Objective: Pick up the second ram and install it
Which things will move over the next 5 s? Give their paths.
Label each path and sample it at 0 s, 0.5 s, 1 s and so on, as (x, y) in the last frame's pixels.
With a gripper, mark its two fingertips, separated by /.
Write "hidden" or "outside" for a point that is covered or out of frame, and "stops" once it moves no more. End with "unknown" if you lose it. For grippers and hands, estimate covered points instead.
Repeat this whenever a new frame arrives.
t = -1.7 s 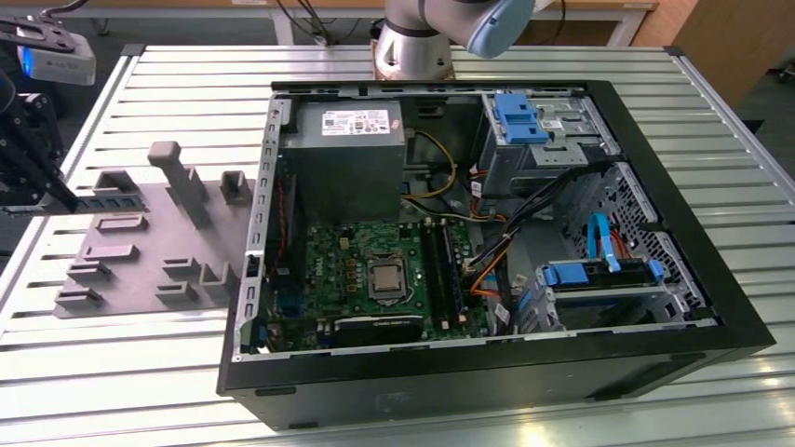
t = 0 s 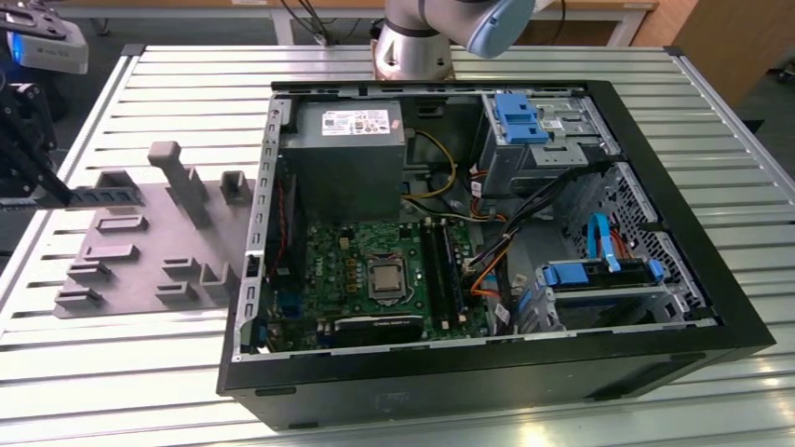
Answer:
blue RAM stick: (68, 199) (67, 198) (65, 196) (63, 195) (61, 193) (60, 192) (58, 189) (56, 187) (53, 184) (50, 180) (42, 174)
gripper: (66, 214)/(65, 218) (65, 213)/(64, 216) (64, 212)/(63, 215) (63, 211)/(61, 214) (62, 210)/(60, 213) (60, 208)/(58, 211) (57, 205)/(56, 209) (55, 203)/(53, 206) (52, 200)/(51, 204) (49, 197)/(47, 200) (43, 192)/(42, 195)

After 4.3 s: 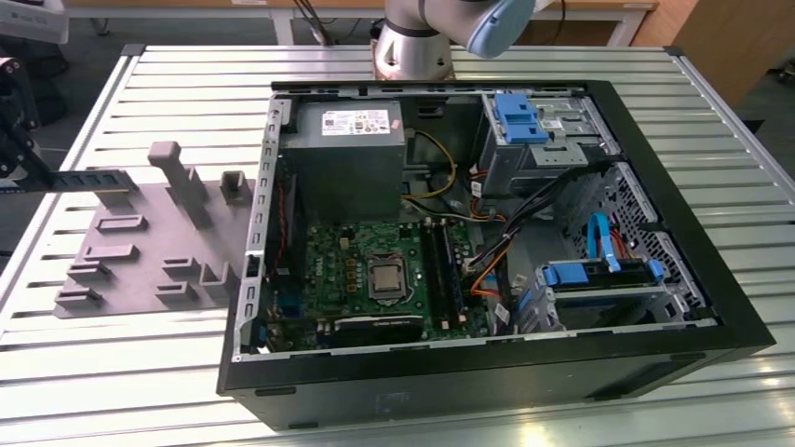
blue RAM stick: (52, 183) (45, 176) (37, 170) (32, 165) (29, 162) (25, 158) (22, 154) (19, 150) (16, 147) (11, 142) (8, 138)
gripper: (51, 199)/(49, 202) (45, 193)/(43, 197) (41, 189)/(39, 193) (37, 185)/(35, 189) (33, 181)/(31, 185) (29, 178)/(27, 181) (26, 175)/(24, 178) (23, 171)/(21, 175) (20, 169)/(18, 172) (17, 165)/(14, 169) (13, 161)/(11, 165)

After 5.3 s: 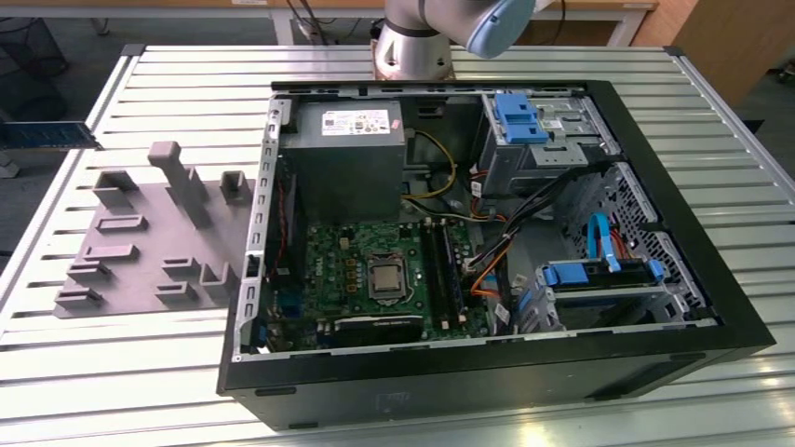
blue RAM stick: (6, 135) (3, 132) (0, 128) (0, 122) (0, 118) (0, 117) (4, 117) (9, 117) (15, 117) (22, 117) (30, 117)
gripper: (11, 159)/(8, 163) (7, 155)/(5, 159) (3, 152)/(1, 155) outside outside outside (2, 143)/outside (13, 143)/(11, 147) (21, 143)/(19, 147) (29, 143)/(27, 147) (35, 143)/(33, 146)

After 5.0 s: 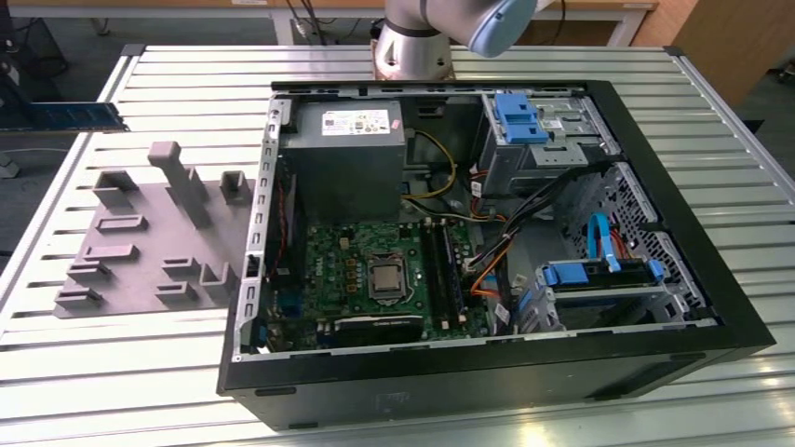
blue RAM stick: (30, 117) (35, 117) (42, 117) (48, 117) (53, 117) (57, 117) (60, 117) (64, 117) (67, 117) (71, 117) (75, 117)
gripper: (35, 143)/(33, 146) (41, 142)/(39, 146) (47, 142)/(45, 146) (54, 142)/(52, 146) (59, 142)/(57, 146) (62, 142)/(60, 146) (65, 142)/(64, 145) (69, 142)/(67, 145) (72, 142)/(70, 145) (76, 141)/(74, 145) (80, 141)/(78, 145)

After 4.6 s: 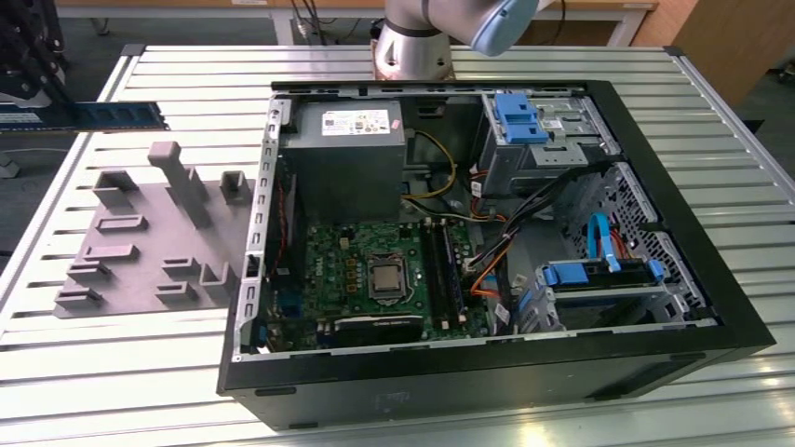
blue RAM stick: (72, 117) (76, 117) (81, 117) (83, 117) (86, 117) (90, 117) (93, 117) (96, 117) (100, 117) (104, 116) (108, 115)
gripper: (77, 141)/(75, 145) (81, 141)/(79, 145) (85, 141)/(83, 145) (88, 141)/(86, 145) (91, 141)/(90, 145) (94, 141)/(93, 145) (98, 141)/(96, 145) (100, 141)/(99, 144) (103, 141)/(102, 144) (107, 141)/(106, 144) (112, 140)/(110, 144)

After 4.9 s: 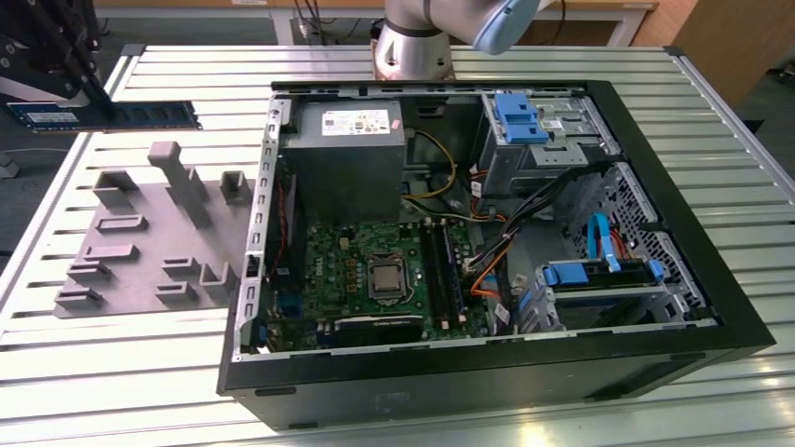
blue RAM stick: (107, 115) (114, 115) (122, 115) (136, 115) (150, 115) (166, 114) (183, 114) (201, 114) (237, 113) (264, 113) (283, 113)
gripper: (111, 140)/(110, 144) (115, 140)/(114, 144) (123, 140)/(122, 144) (139, 140)/(138, 143) (153, 139)/(152, 143) (164, 139)/(163, 143) (179, 139)/(178, 142) (202, 138)/(201, 142) (234, 138)/(234, 141) (263, 137)/(263, 141) (282, 137)/(282, 140)

